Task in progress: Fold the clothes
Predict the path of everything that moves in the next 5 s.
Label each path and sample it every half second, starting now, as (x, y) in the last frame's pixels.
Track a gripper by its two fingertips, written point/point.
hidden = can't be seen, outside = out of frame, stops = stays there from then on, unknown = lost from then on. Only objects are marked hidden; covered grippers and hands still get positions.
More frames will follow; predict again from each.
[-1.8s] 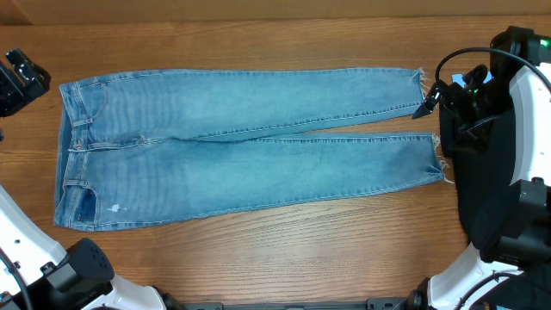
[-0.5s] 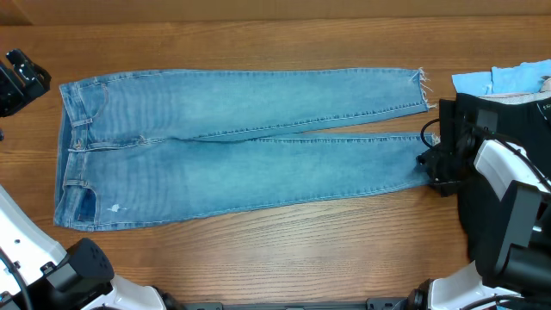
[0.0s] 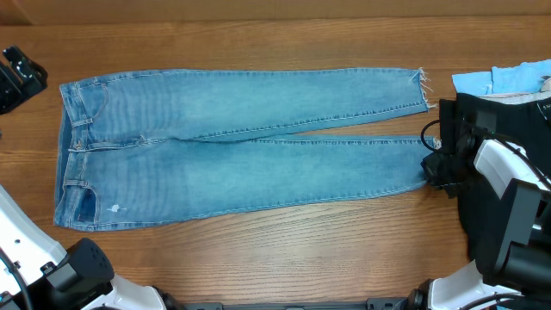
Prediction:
blue denim jeans: (227, 143) (227, 143) (227, 143) (227, 143) (227, 143) (228, 143) (233, 138) (239, 119) (228, 110) (225, 110) (234, 124)
robot's left gripper: outside/(42, 73) (4, 116)/(44, 78) (88, 194)/(111, 158) (82, 210)/(95, 185) (65, 253)/(81, 219) (74, 237)/(84, 213) (86, 213)/(86, 212) (51, 149)/(52, 148) (38, 114)/(39, 113) (41, 117)/(41, 116) (35, 147)/(36, 146)
robot's right gripper: (428, 181)/(428, 181) (428, 180)/(428, 180) (428, 180)/(428, 181) (428, 181)/(428, 181) (428, 180)/(428, 181) (427, 179)/(428, 180) (436, 169)/(436, 169) (463, 116)/(463, 116) (457, 91)/(457, 91) (456, 86)/(457, 86) (466, 89)/(466, 89)

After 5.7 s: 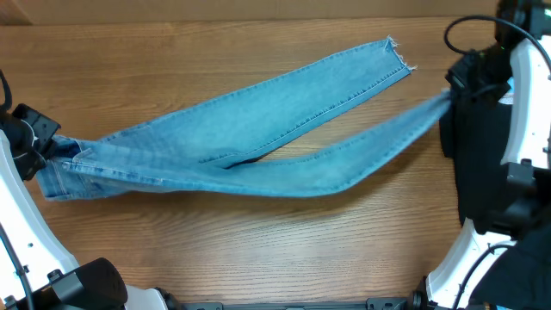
blue denim jeans: (245, 142) (265, 134) (277, 127) (249, 116) (240, 111) (239, 110) (235, 109) (232, 111) (228, 122) (219, 130) (208, 127)
robot's left gripper: (48, 157)/(48, 157) (52, 149)/(53, 149) (53, 138)/(54, 137) (60, 135)/(60, 134) (56, 126)/(56, 125) (58, 136)/(58, 135) (61, 140)/(62, 139) (69, 155)/(69, 154) (94, 196)/(95, 196) (82, 200)/(81, 199) (57, 175)/(57, 173)
robot's right gripper: (450, 99)/(450, 99) (496, 71)/(496, 71) (481, 67)/(481, 67) (440, 40)/(440, 40) (421, 63)/(421, 63) (403, 52)/(403, 52) (388, 42)/(389, 44) (391, 35)/(392, 37) (391, 38)/(392, 40) (392, 39)/(392, 41) (393, 20)/(395, 26)

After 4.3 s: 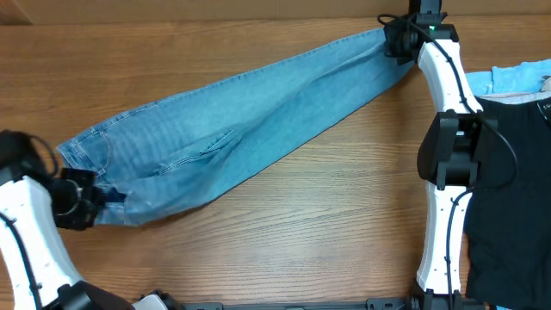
blue denim jeans: (224, 131) (213, 128) (201, 125) (201, 126) (201, 126) (207, 123) (207, 123) (207, 123) (209, 125) (211, 127) (220, 131)
robot's left gripper: (107, 208)/(108, 207) (70, 179)/(70, 178) (43, 160)/(54, 120) (73, 125)/(82, 115) (88, 126)/(99, 114) (81, 136)/(107, 109) (78, 141)/(111, 107) stops
robot's right gripper: (391, 39)/(392, 41) (392, 31)/(392, 34) outside/(388, 24) (347, 33)/(347, 33) (353, 50)/(354, 50) (386, 55)/(386, 55) (417, 39)/(418, 39) (411, 47)/(421, 50) (393, 9)/(393, 9) (362, 59)/(362, 59) (401, 105)/(402, 105)

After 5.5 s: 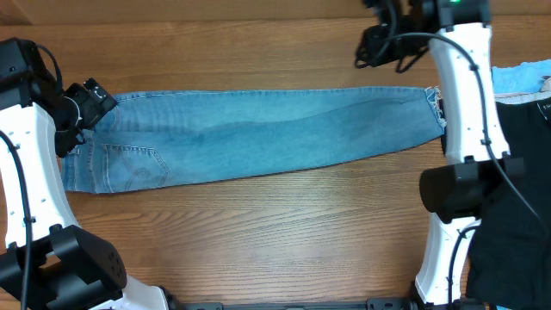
robot's left gripper: (78, 141)/(111, 107) (75, 133)/(107, 99) (94, 148)/(108, 126) (24, 210)/(26, 161) stops
robot's right gripper: (358, 57)/(365, 54) (390, 62)/(411, 58) (348, 55)/(364, 43) (251, 133)/(250, 114) (245, 128)/(244, 111) (254, 135)/(253, 123) (261, 147)/(261, 124) (314, 100)/(320, 100) (315, 106)/(328, 116) (318, 113)/(329, 126) (327, 124)/(328, 126)

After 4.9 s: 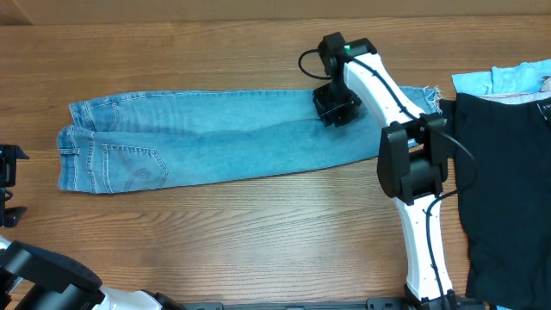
blue denim jeans: (232, 136) (233, 133) (234, 131) (234, 130) (234, 130) (234, 130) (234, 130) (234, 130) (235, 129) (237, 126) (237, 125)
robot's right gripper: (326, 124)/(327, 125) (325, 90)/(328, 94) (370, 65)/(386, 81) (421, 61)/(446, 93) (421, 61)/(446, 93) (301, 58)/(327, 50) (177, 145)/(178, 110) (166, 163)/(163, 135) (169, 152)/(170, 124) (169, 98)/(169, 98) (176, 89)/(176, 89)

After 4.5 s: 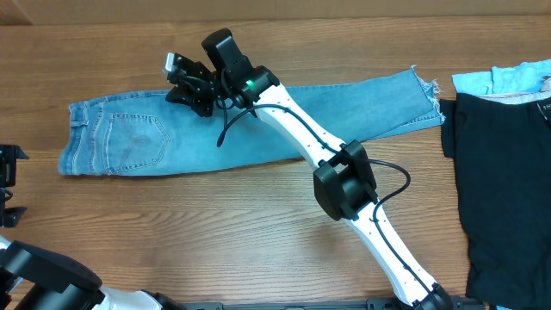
robot's right gripper: (169, 98)/(169, 98) (176, 89)/(176, 89) (183, 67)/(194, 41) outside outside (344, 7)/(371, 14) (287, 105)/(310, 84) (303, 108)/(335, 85) (287, 104)/(292, 85) (290, 108)/(293, 91) (295, 112)/(298, 99)

